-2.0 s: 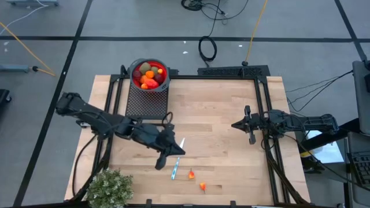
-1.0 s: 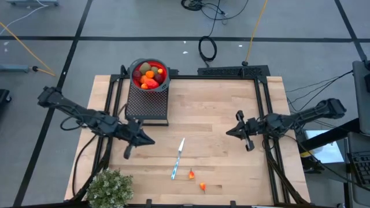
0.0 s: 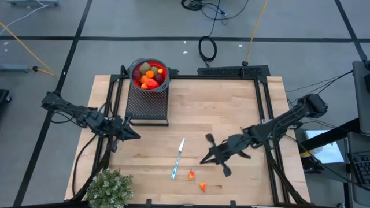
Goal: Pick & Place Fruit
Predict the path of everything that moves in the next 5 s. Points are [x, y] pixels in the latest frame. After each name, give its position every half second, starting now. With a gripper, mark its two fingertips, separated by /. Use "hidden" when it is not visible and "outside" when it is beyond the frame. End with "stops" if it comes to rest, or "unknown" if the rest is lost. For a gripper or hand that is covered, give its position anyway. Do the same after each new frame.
orange-red pepper: [202, 186] [202, 186] [202, 186] [202, 186] [202, 186] [202, 186] [202, 186] hidden hidden [198, 180] hidden
robot's left gripper: [141, 138]/[141, 139] [138, 139]/[138, 139] [138, 139]/[137, 139] [138, 139]/[138, 139] [138, 138]/[138, 138] [138, 137]/[138, 138] [138, 138]/[138, 138] [138, 138]/[138, 138] [138, 137]/[138, 137] [138, 134]/[137, 136] [149, 139]/[147, 143]
robot's right gripper: [201, 162]/[201, 162] [195, 177]/[195, 177] [192, 174]/[191, 173] [192, 173]/[189, 169] [202, 188]/[195, 182] [205, 193]/[198, 187] [206, 192]/[199, 186] [206, 190]/[200, 185] [204, 190]/[201, 187] [194, 176]/[192, 172] [196, 166]/[194, 162]

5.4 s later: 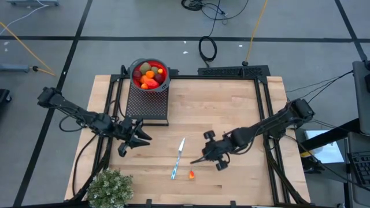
orange-red pepper: hidden [196, 130] [190, 118] [191, 123] [192, 126] [192, 126] [192, 126] [193, 127] [193, 127] [189, 127] [181, 116]
robot's left gripper: [152, 140]/[149, 145] [154, 132]/[152, 136] [167, 129]/[166, 140] [183, 122]/[183, 132] [188, 124]/[188, 134] [189, 125]/[188, 133] [189, 126]/[189, 130] [189, 126]/[189, 127] [189, 127]/[189, 127] [187, 128]/[187, 128] [179, 120]/[179, 120]
robot's right gripper: [206, 156]/[205, 152] [195, 130]/[195, 126] [187, 121]/[187, 116] [188, 127]/[188, 123] [190, 131]/[188, 127] [190, 131]/[189, 127] [190, 131]/[189, 127] [190, 131]/[189, 127] [190, 131]/[189, 127] [191, 132]/[190, 125] [196, 131]/[195, 124]

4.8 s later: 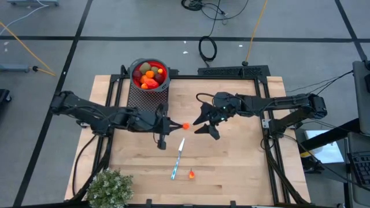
orange-red pepper: [186, 126] [173, 102] [162, 86] [155, 76] [155, 76] [155, 77] [154, 71] [156, 67] [157, 66] stops
robot's left gripper: [183, 127]/[183, 127] [171, 105]/[171, 105] [162, 87]/[162, 87] [154, 75]/[154, 75] [153, 73]/[153, 73] [156, 77]/[156, 77] [153, 70]/[153, 70] [156, 64]/[156, 64] [157, 66]/[157, 66] [157, 66]/[157, 66] [154, 63]/[158, 66]
robot's right gripper: [195, 132]/[193, 125] [198, 128]/[197, 123] [197, 123]/[197, 123] [203, 116]/[203, 116] [212, 112]/[212, 112] [217, 115]/[217, 115] [223, 120]/[223, 120] [225, 122]/[225, 122] stops

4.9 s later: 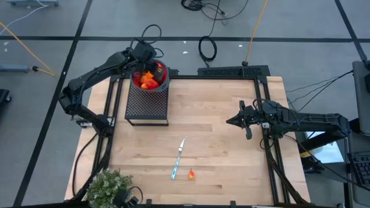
robot's left gripper: [155, 65]/[158, 67] [153, 67]/[157, 70] [150, 83]/[151, 85] [148, 90]/[148, 90] [150, 95]/[150, 95] [144, 99]/[144, 99] [132, 100]/[132, 100] [126, 104]/[126, 104] [123, 107]/[123, 107] [124, 109]/[124, 110] [124, 112]/[124, 112]
robot's right gripper: [226, 122]/[226, 122] [226, 122]/[226, 122] [226, 122]/[226, 122] [226, 122]/[226, 122] [226, 122]/[226, 122] [226, 120]/[226, 120] [219, 118]/[219, 118] [209, 123]/[209, 123] [198, 131]/[198, 131] [188, 143]/[188, 143] [182, 151]/[182, 151]

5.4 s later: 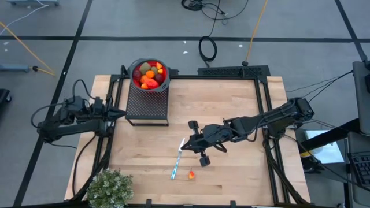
robot's left gripper: [127, 113]/[127, 113] [132, 118]/[132, 118] [131, 116]/[131, 116] [134, 116]/[134, 116] [135, 117]/[135, 118] [135, 119]/[134, 120] stops
robot's right gripper: [182, 149]/[182, 149] [185, 148]/[185, 148] [187, 148]/[187, 148] [187, 144]/[187, 144] [185, 156]/[185, 156] [192, 171]/[191, 169] [190, 181]/[185, 173] [191, 181]/[184, 172] [194, 180]/[188, 171] stops

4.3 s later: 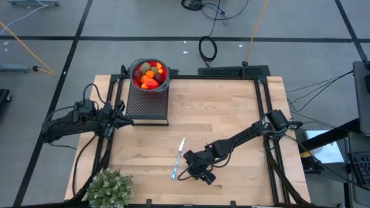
orange-red pepper: [193, 176] [192, 174] [192, 174] [188, 174] [188, 174] hidden hidden hidden [179, 147] [172, 131] [171, 126]
robot's left gripper: [134, 123]/[133, 123] [134, 123]/[134, 123] [134, 122]/[134, 122] [134, 122]/[134, 123] [134, 122]/[133, 123] [134, 122]/[134, 122] [134, 122]/[134, 122] [134, 122]/[133, 123] [134, 121]/[133, 122] [130, 115]/[129, 116] [138, 108]/[134, 115]
robot's right gripper: [195, 180]/[188, 171] [196, 179]/[189, 171] [195, 178]/[188, 170] [192, 179]/[185, 171] [191, 178]/[186, 172] [190, 177]/[187, 173] [189, 176]/[186, 171] [183, 168]/[181, 163] [176, 150]/[175, 144] [169, 134]/[169, 127] [168, 129]/[168, 122]

